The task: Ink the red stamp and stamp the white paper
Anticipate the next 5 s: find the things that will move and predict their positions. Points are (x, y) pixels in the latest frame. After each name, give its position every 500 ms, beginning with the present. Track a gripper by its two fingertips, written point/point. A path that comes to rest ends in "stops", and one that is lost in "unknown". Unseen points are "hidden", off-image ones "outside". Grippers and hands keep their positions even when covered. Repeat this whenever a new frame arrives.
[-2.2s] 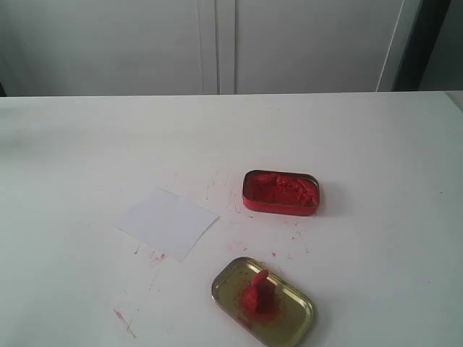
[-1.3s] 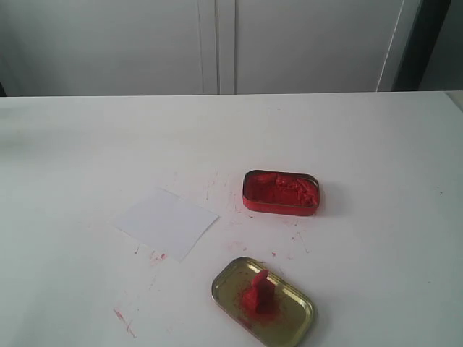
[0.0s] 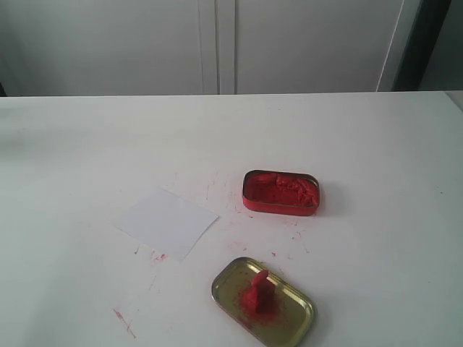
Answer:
robot's left gripper: outside outside outside outside outside (106, 228)/(109, 230) (199, 221)/(202, 223) (226, 248)/(229, 250) (258, 269)/(261, 271) (244, 266)/(271, 286) (243, 273)/(268, 294)

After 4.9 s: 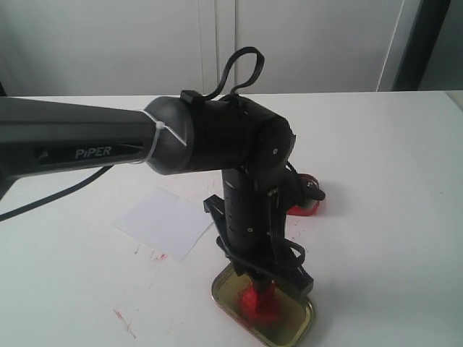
red stamp: (259, 293) (259, 293) (258, 293) (253, 293) (253, 288) (259, 272) (254, 268) (238, 233) (245, 182) (268, 172) (267, 172)
robot's left gripper: (243, 272)/(268, 293) (246, 272)/(272, 292) (247, 276)/(273, 296) (251, 285)/(262, 294) (253, 280)/(264, 289) (257, 269)/(269, 278) (254, 270)/(263, 281) (234, 225)/(243, 234) (246, 179)/(254, 186) (269, 171)/(277, 177) (264, 169)/(271, 175)

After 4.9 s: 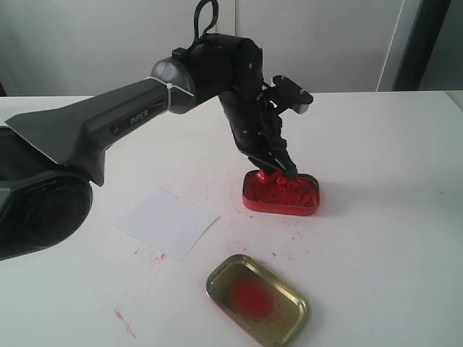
red stamp: (268, 172) (260, 174) (265, 182) (265, 185) (266, 186) (267, 185) (268, 185) (267, 184) (266, 179) (267, 177) (268, 175)
robot's left gripper: (268, 168)/(276, 174) (260, 172)/(267, 178) (268, 180)/(275, 185) (266, 183)/(274, 189) (266, 185)/(273, 191) (269, 191)/(275, 197) (268, 195)/(275, 200) (269, 186)/(276, 192) (268, 179)/(275, 185) (269, 175)/(276, 181) (270, 172)/(277, 178)

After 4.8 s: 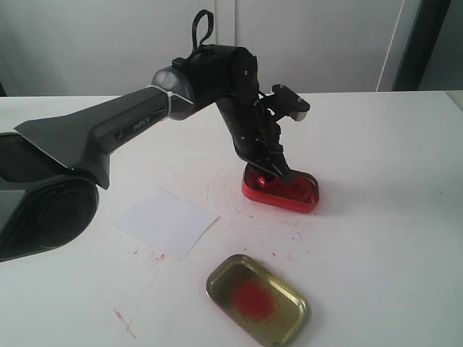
red stamp: (268, 177) (269, 171) (259, 166) (242, 148) (217, 148) (194, 167) (173, 187) (152, 206) (154, 213) (161, 216) (163, 217)
robot's left gripper: (269, 174)/(276, 180) (272, 166)/(279, 172) (271, 166)/(279, 172) (239, 143)/(247, 149) (219, 148)/(228, 153) (182, 167)/(191, 173) (150, 185)/(159, 191) (147, 200)/(156, 205) (151, 207)/(160, 212) (160, 213)/(169, 218) (160, 220)/(169, 225)

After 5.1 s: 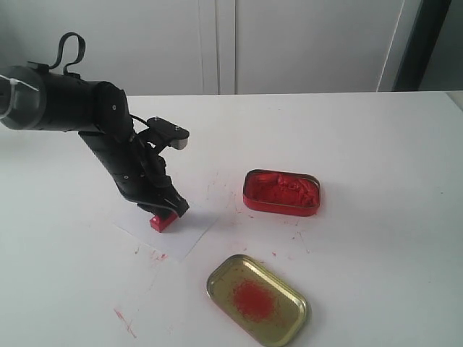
red stamp: (163, 217) (163, 217) (162, 217) (162, 218) (160, 213) (160, 210) (162, 212) (163, 211) (163, 210) (162, 208) (163, 204)
robot's left gripper: (160, 222)/(169, 226) (160, 223)/(168, 227) (160, 223)/(168, 227) (160, 215)/(169, 219) (157, 212)/(165, 217) (158, 204)/(167, 208) stops

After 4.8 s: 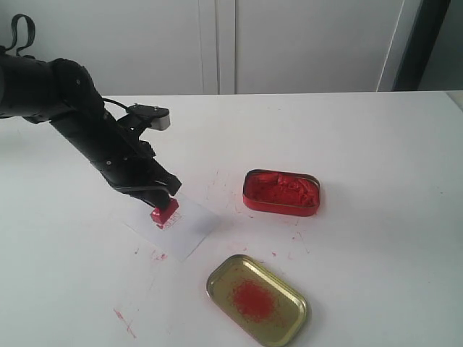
red stamp: (162, 207) (164, 199) (165, 190) (153, 219) (139, 251) (129, 259) (120, 266) (113, 273) (110, 272) (105, 272) (103, 272)
robot's left gripper: (160, 204)/(169, 207) (160, 206)/(169, 208) (160, 188)/(168, 187) (155, 241)/(162, 239) (131, 254)/(137, 249) (120, 263)/(126, 259) (109, 271)/(117, 267) (108, 272)/(116, 268) (101, 275)/(122, 264) (64, 251)/(92, 246) (74, 243)/(77, 243)

